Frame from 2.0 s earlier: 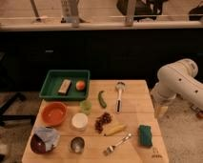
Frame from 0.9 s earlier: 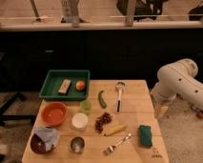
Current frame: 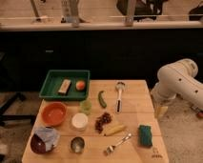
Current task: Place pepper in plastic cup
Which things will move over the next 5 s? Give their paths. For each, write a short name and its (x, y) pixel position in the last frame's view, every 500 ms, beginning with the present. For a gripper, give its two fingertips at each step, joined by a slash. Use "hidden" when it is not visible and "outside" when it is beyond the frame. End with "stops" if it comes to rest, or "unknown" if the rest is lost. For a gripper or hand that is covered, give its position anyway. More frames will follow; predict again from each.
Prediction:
robot's right gripper: (157, 118)/(151, 95) (157, 118)/(151, 95) (157, 118)/(151, 95) (157, 118)/(151, 95) (156, 117)/(151, 95) (142, 114)/(140, 92) (131, 111)/(135, 92) (130, 111)/(134, 92) (123, 111)/(130, 93) (112, 111)/(121, 93) (105, 109)/(116, 94)

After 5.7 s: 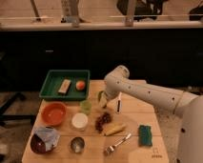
green pepper: (102, 99) (102, 99) (102, 99) (102, 99) (102, 99) (103, 99) (104, 99) (103, 98) (102, 97) (100, 96) (98, 95)
robot's right gripper: (101, 106)/(115, 95) (98, 106)/(114, 96) (91, 105)/(108, 95) (96, 102)/(111, 95) (98, 102)/(109, 97) (103, 100)/(104, 99) (103, 100)/(104, 100) (101, 99)/(102, 99) (100, 97)/(101, 97) (98, 96)/(98, 96) (97, 96)/(98, 96)

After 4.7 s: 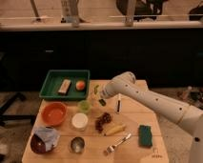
green pepper: (99, 95) (97, 95) (95, 94) (94, 94) (93, 93) (92, 93) (90, 92) (88, 91) (85, 94) (81, 96) (80, 99)
robot's right gripper: (98, 96)/(99, 96) (96, 95)/(97, 95) (94, 94)/(95, 94) (93, 94)/(94, 94) (92, 94)/(92, 93) (91, 93)/(91, 92) (89, 93)/(90, 92) (87, 92)/(88, 91) (85, 93)/(86, 92) (79, 93)/(80, 93) (76, 96)/(77, 96)

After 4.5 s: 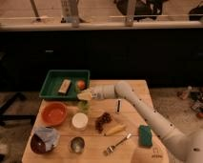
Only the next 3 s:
robot's right gripper: (79, 93)/(80, 93) (76, 96)/(77, 96) (77, 97)/(78, 97) stops

